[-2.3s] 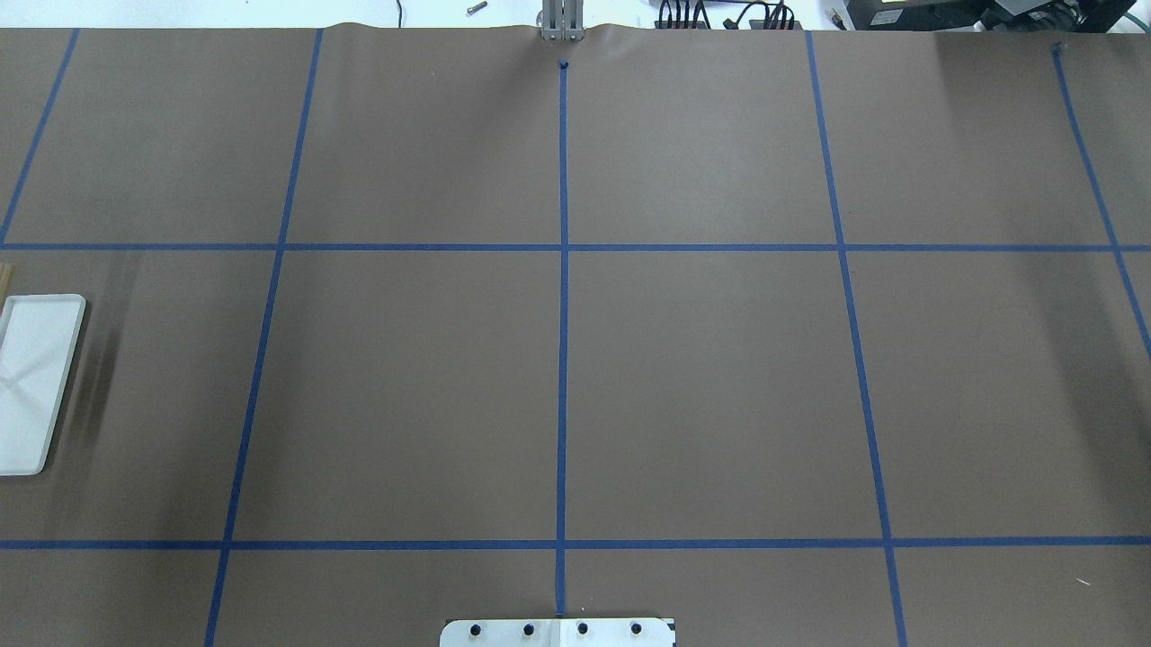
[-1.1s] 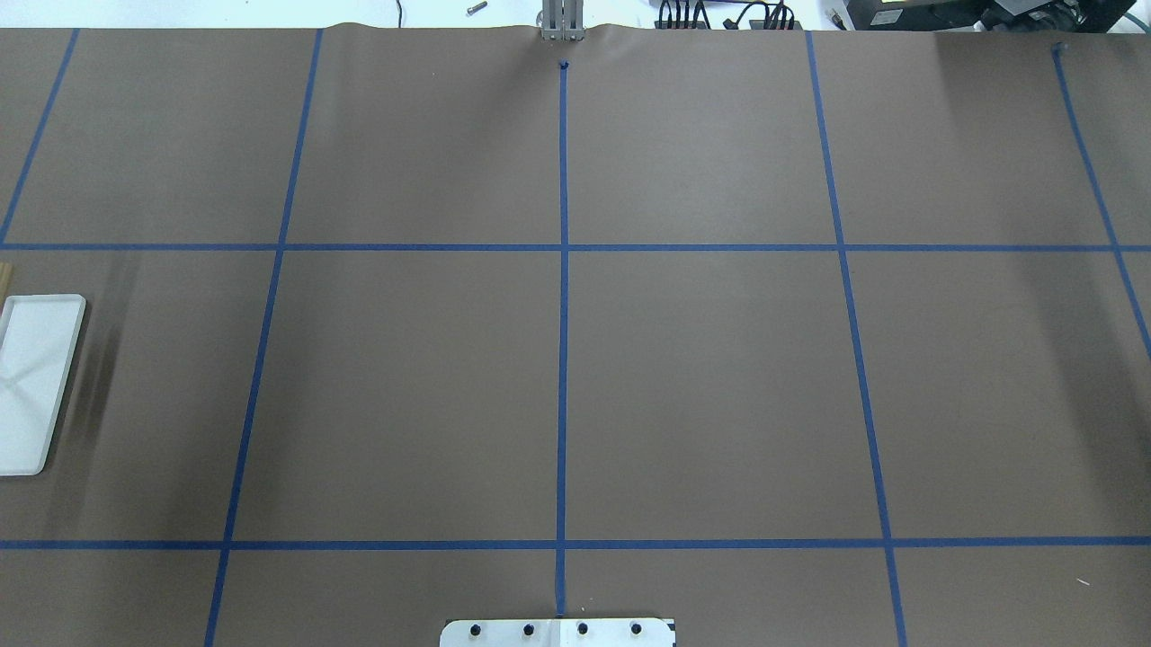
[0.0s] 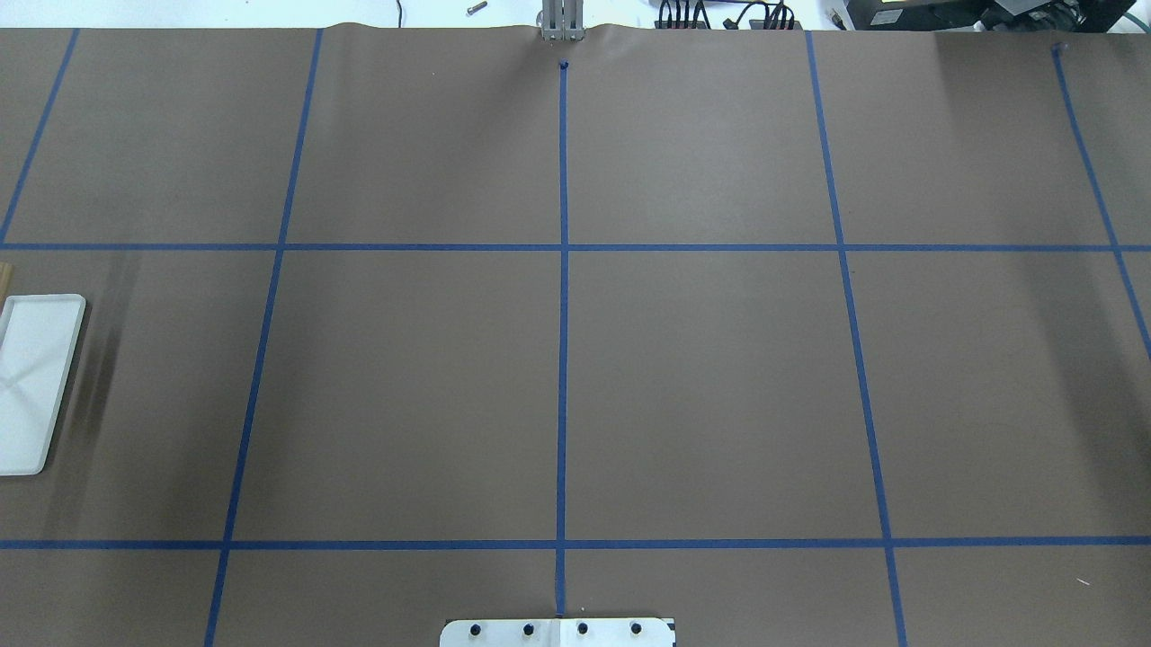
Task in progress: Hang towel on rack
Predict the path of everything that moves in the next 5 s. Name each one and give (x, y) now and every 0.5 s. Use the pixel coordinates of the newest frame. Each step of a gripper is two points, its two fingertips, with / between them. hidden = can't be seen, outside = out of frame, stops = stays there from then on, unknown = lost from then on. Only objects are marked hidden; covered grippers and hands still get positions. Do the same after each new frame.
blue and grey towel: hidden hidden hidden hidden hidden hidden hidden hidden hidden (1143, 368) (1126, 288)

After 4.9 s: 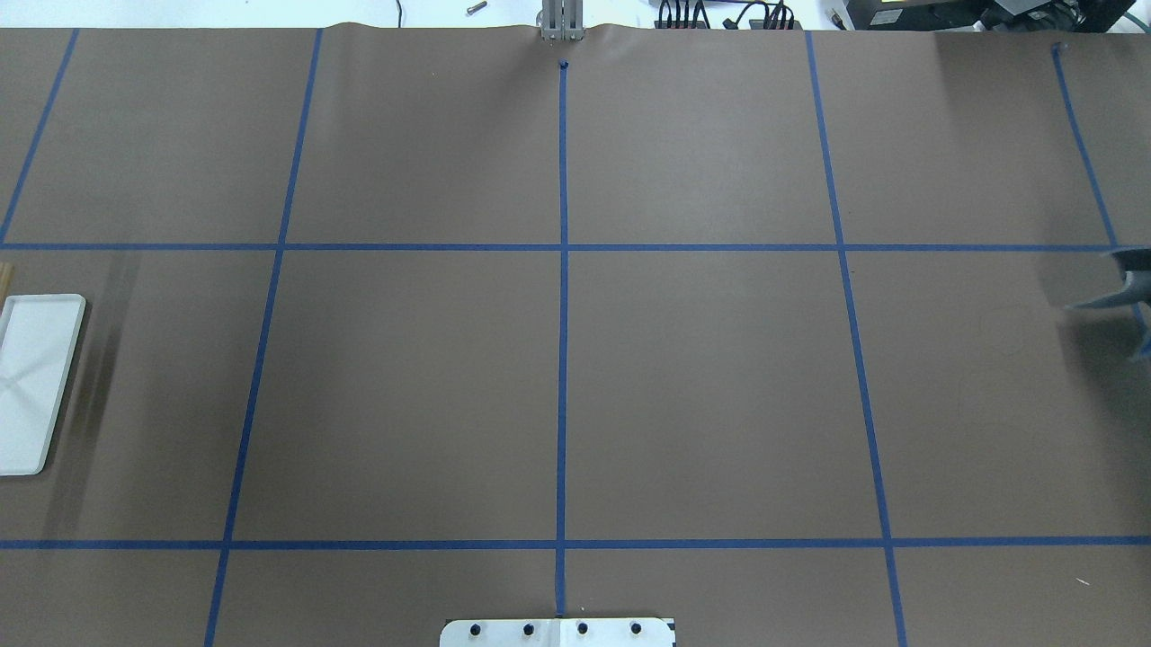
blue and grey towel: (1128, 295) (1112, 240) (1045, 179) (933, 177) (797, 204) (637, 248) (608, 274) (607, 280) (605, 285) (574, 269) (470, 233)
robot's left gripper: outside outside/(55, 95) (147, 135)/(212, 87) (284, 144)/(339, 79) (398, 174)/(447, 100) (477, 232)/(529, 161) (517, 264)/(569, 196) (549, 266)/(584, 218) (572, 248)/(573, 246) (552, 227)/(554, 225) (439, 187)/(440, 185)
robot's right gripper: outside outside (1106, 101)/(1108, 102) (968, 106)/(970, 106) (814, 135)/(816, 135) (630, 197)/(633, 196) (605, 217)/(607, 217) (600, 225)/(603, 224) (602, 225)/(604, 225) (593, 229)/(617, 223) (630, 203)/(710, 187)

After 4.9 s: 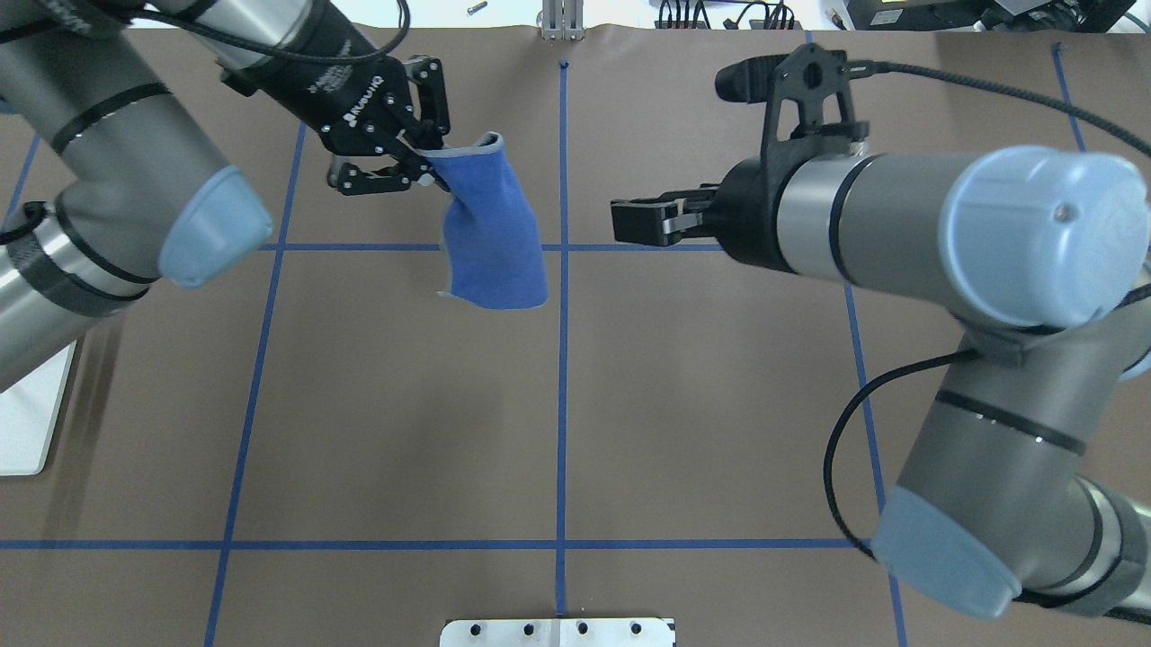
blue and grey towel: (491, 228) (348, 257) (205, 286) (113, 307) (79, 318) (44, 329) (29, 332) (28, 335) (30, 340) stops
robot's left gripper: (460, 188)/(461, 186) (323, 176)/(324, 174) (168, 235)/(170, 233) (23, 283)/(25, 282) outside outside outside outside outside outside outside
robot's right gripper: (616, 211)/(691, 196) (746, 157)/(823, 133) (861, 120)/(932, 89) (995, 102)/(1065, 65) (1039, 108)/(1109, 71) (1045, 107)/(1113, 70) (1042, 106)/(1110, 70) (1045, 110)/(1113, 75) (1109, 145)/outside outside outside

